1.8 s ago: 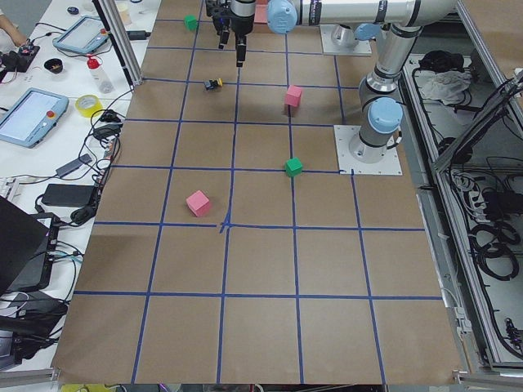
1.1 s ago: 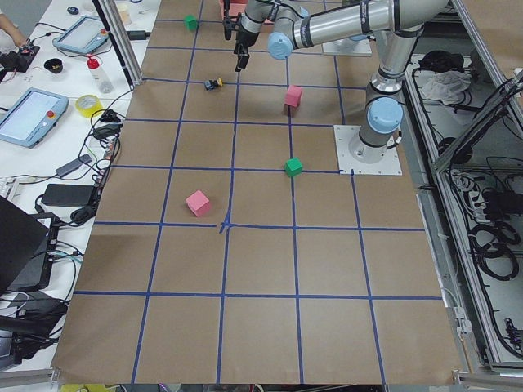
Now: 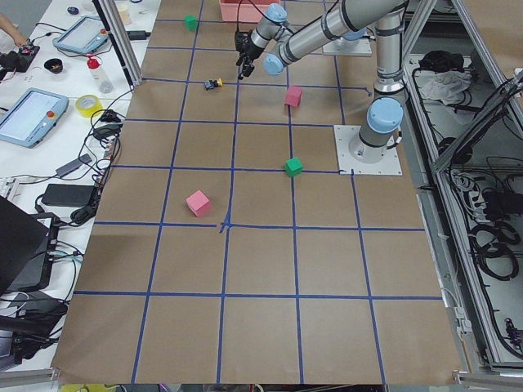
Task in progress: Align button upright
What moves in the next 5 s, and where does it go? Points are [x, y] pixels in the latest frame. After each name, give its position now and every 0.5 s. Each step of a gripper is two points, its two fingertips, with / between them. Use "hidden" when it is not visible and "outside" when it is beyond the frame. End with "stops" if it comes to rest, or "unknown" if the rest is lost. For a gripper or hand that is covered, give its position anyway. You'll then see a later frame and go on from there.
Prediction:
yellow-capped push button: [213, 84] [213, 84] [213, 84] [213, 84] [213, 84] [213, 84] [213, 84] [213, 82] [211, 78] [216, 77] [221, 76]
robot's left gripper: [239, 80]/[237, 68] [230, 78]/[229, 66] [226, 78]/[225, 65] [225, 83]/[224, 69] [221, 87]/[220, 73] [218, 87]/[217, 74] [219, 89]/[218, 77] [217, 87]/[217, 80] [216, 82]/[216, 76] [218, 76]/[218, 70] [226, 78]/[225, 71]

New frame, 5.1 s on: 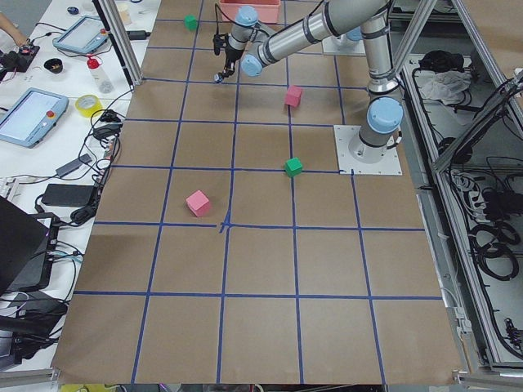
yellow-capped push button: [222, 76] [231, 75] [236, 74] stops
robot's left gripper: [226, 77]/[226, 70] [234, 71]/[233, 64] [240, 74]/[238, 67] [238, 74]/[236, 67] [240, 76]/[238, 69] [240, 79]/[236, 69] [237, 79]/[232, 62] [243, 65]/[241, 49] [248, 59]/[247, 44] [243, 64]/[242, 49] [241, 66]/[240, 49]

